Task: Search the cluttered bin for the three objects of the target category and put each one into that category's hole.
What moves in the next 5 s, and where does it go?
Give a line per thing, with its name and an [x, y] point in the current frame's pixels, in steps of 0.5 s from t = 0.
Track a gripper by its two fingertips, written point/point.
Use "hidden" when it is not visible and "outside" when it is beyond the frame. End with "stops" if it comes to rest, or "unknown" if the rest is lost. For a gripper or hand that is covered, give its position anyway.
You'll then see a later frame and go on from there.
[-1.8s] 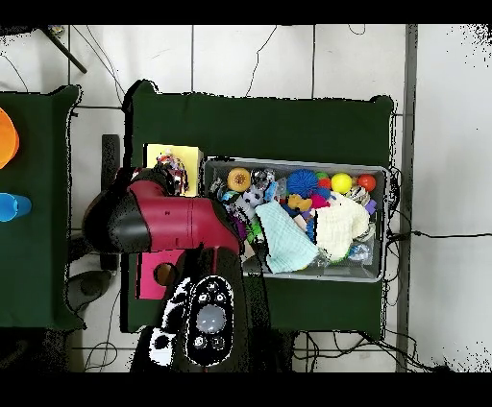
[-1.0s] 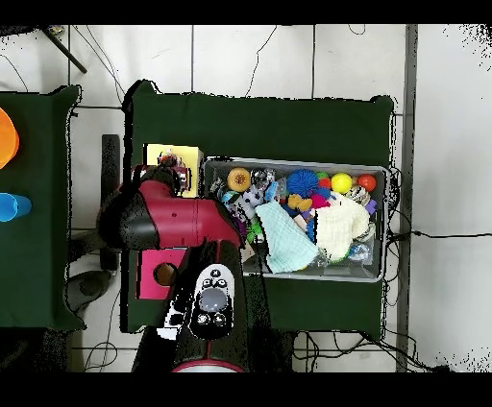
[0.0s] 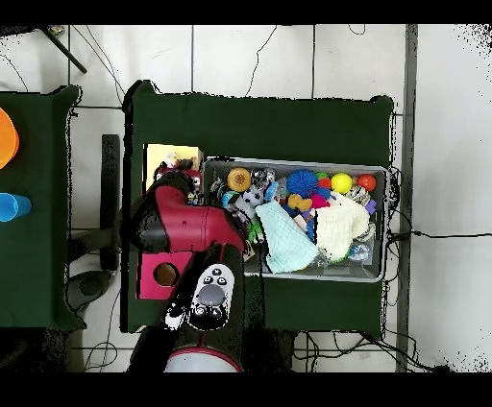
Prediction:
crumpled colorful paper ball: [173, 164] [173, 164] [173, 165] [172, 166] [170, 166] [169, 169] stops
gripper: [191, 161]/[191, 161] [190, 161]/[190, 161] [189, 160]/[189, 160] [184, 158]/[184, 158] [182, 158]/[182, 158] [179, 163]/[179, 163] [177, 176]/[177, 176] [178, 176]/[178, 176] [178, 176]/[178, 176] [179, 179]/[179, 179] [181, 194]/[181, 194]

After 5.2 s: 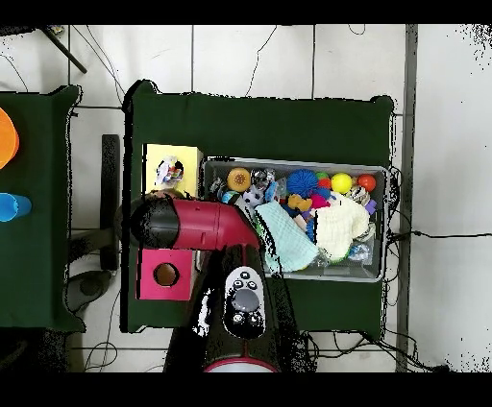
gripper: [182, 198]/[182, 198] [177, 203]/[177, 203] [171, 197]/[171, 197] [172, 194]/[172, 194] [168, 191]/[168, 191] [168, 190]/[168, 190] [170, 183]/[170, 183] [169, 180]/[169, 180] [173, 175]/[173, 175] [175, 170]/[175, 170] [177, 169]/[177, 169]

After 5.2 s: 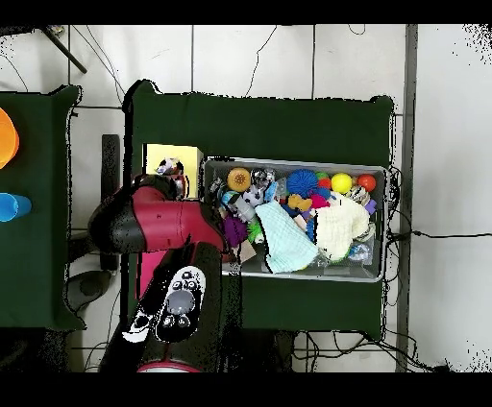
gripper: [177, 170]/[177, 170] [182, 173]/[182, 173] [181, 174]/[181, 174] [181, 173]/[181, 173] [178, 171]/[178, 171] [170, 176]/[170, 176] [171, 174]/[171, 174] [203, 174]/[203, 174] [223, 182]/[223, 182] [222, 191]/[223, 191] [215, 197]/[231, 200]

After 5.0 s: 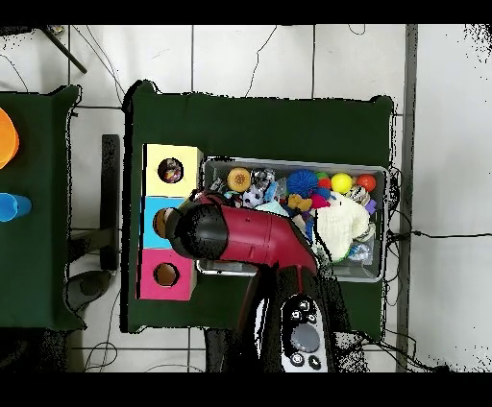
gripper: [215, 197]/[231, 200] [217, 213]/[233, 217] [216, 219]/[232, 223] [208, 218]/[224, 221] [220, 217]/[236, 221] [245, 222]/[260, 226] [246, 230]/[262, 234] [239, 231]/[254, 234] [235, 243]/[250, 246] [237, 253]/[252, 256] [239, 252]/[254, 254]

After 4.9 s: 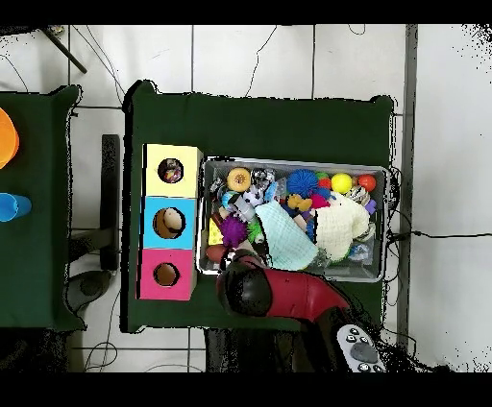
gripper: [239, 252]/[254, 254] [243, 256]/[259, 259] [258, 250]/[274, 253] [276, 236]/[292, 239] [295, 227]/[312, 230] [312, 223]/[328, 226] [316, 226]/[332, 229] [312, 227]/[327, 230] [307, 229]/[321, 231] [303, 232]/[317, 234] [303, 232]/[317, 234]

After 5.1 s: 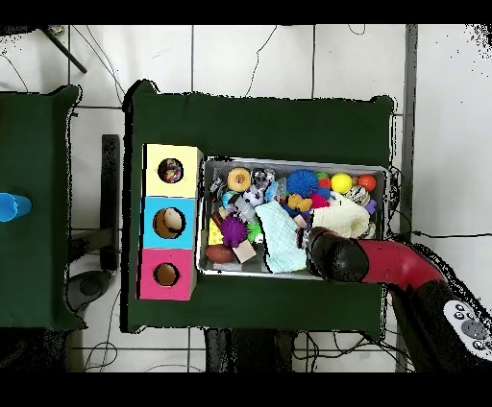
cream cloth: [338, 225] [339, 225] [341, 224] [344, 223] [344, 223] [345, 223] [345, 223] [323, 231] [292, 228] [285, 223] [284, 222]
orange plastic bowl: hidden hidden hidden [75, 116] [94, 164] [88, 170] stops
gripper: [303, 232]/[317, 233] [306, 229]/[320, 230] [312, 225]/[326, 227] [320, 224]/[332, 226] [326, 223]/[326, 223] [329, 222]/[329, 222] [338, 225]/[338, 225] [312, 232]/[312, 232] [272, 239]/[272, 239] [271, 241]/[271, 241] [271, 240]/[281, 241]

